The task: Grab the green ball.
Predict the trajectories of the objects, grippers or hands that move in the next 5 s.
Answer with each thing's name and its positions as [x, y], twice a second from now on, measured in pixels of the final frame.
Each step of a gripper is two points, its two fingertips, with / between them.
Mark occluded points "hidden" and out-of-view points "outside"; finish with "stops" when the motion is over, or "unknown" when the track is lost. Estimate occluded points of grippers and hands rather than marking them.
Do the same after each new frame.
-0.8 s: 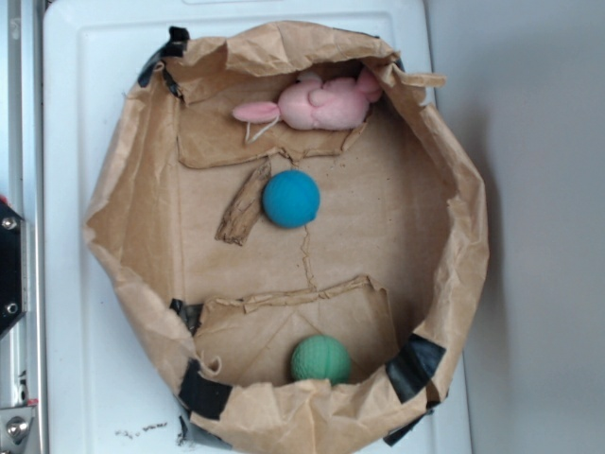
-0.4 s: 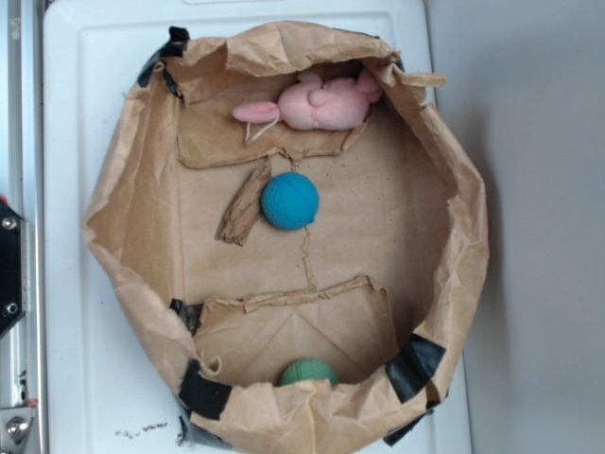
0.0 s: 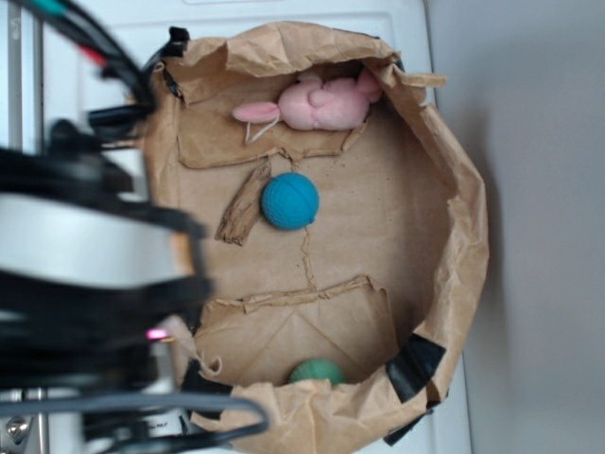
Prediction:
green ball: [317, 388] [321, 389] [322, 390] [321, 391] [320, 391] [320, 392] [320, 392] [320, 392] [322, 394] [328, 395] [335, 395]
black robot gripper: [113, 232]/[113, 317] [222, 212]/[217, 293] [260, 199]/[247, 275] [280, 188]/[258, 259] [299, 177]/[270, 243] [302, 144]/[253, 201] [289, 155]/[233, 201] [298, 268]/[238, 301] [330, 330]/[263, 353] [350, 362]/[283, 381] [361, 374]/[300, 394]

